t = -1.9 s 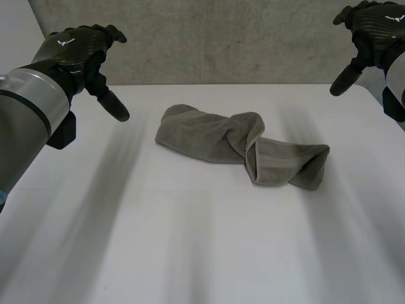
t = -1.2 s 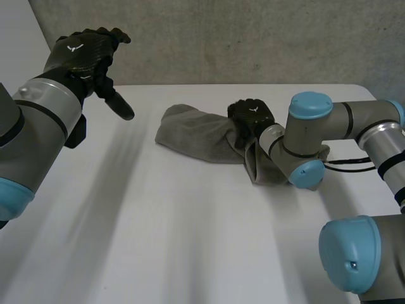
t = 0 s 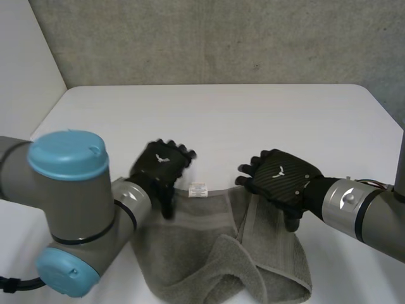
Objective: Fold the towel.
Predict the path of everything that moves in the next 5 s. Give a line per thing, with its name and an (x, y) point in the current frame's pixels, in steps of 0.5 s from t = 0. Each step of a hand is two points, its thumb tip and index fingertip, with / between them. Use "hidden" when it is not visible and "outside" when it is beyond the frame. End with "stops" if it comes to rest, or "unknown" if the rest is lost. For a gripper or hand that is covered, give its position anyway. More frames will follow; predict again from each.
grey towel: (218, 246) (227, 242) (232, 239) (233, 239) (233, 239) (233, 239) (233, 238) (233, 238) (231, 239) (226, 237) (220, 230)
left hand: (168, 216)/(194, 155) (190, 225)/(221, 169) (205, 233)/(239, 185) (210, 233)/(243, 196) (212, 232)/(245, 193) (207, 228)/(238, 195) (202, 218)/(226, 191) (202, 212)/(224, 186) (194, 204)/(216, 176) (175, 193)/(195, 165) (153, 182)/(167, 161)
right hand: (292, 229)/(237, 182) (308, 221)/(266, 184) (318, 220)/(289, 194) (318, 225)/(298, 208) (318, 227)/(297, 211) (318, 229)/(297, 211) (316, 238)/(291, 217) (311, 272)/(266, 240) (304, 296)/(253, 265) (303, 283)/(265, 266) (318, 237)/(290, 224)

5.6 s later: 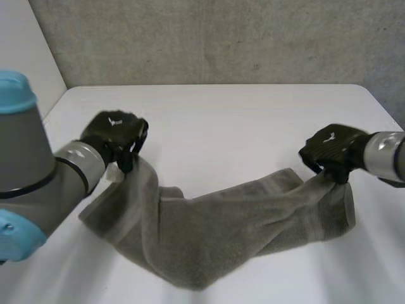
grey towel: (212, 222) (203, 187) (194, 152) (194, 137) (201, 131) (199, 90) (187, 77) (197, 129) (201, 158) (203, 172) (202, 166)
left hand: (127, 170)/(135, 156) (109, 154)/(114, 142) (92, 139)/(93, 128) (66, 115)/(67, 104) (46, 67)/(49, 58) (54, 3)/(57, 0) (58, 60)/(61, 49) (61, 117)/(62, 106) (77, 139)/(79, 128) (88, 147)/(93, 134) (93, 135)/(100, 111)
right hand: (335, 181)/(320, 174) (319, 160)/(306, 153) (302, 139)/(292, 133) (317, 114)/(310, 110) (355, 94)/(349, 94) outside (306, 48)/(299, 41) (323, 120)/(316, 117) (326, 136)/(315, 130) (323, 141)/(311, 133) (309, 131)/(296, 114)

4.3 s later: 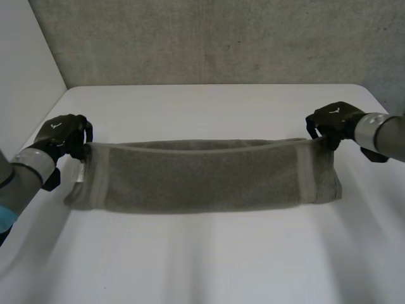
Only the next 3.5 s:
grey towel: (204, 175) (203, 167) (202, 168) (202, 168) (215, 170) (232, 174) (235, 178) (221, 180)
left hand: (86, 152)/(89, 141) (92, 138)/(99, 124) (94, 132)/(97, 82) (103, 146)/(100, 78) (110, 158)/(106, 89) (114, 164)/(111, 97) (116, 166)/(114, 99) (118, 168)/(117, 101)
right hand: (328, 145)/(315, 138) (314, 135)/(304, 126) (305, 125)/(280, 83) (319, 182)/(298, 136) (340, 189)/(326, 162) (319, 165)/(308, 150) (235, 162)/(217, 142) (185, 199)/(158, 175)

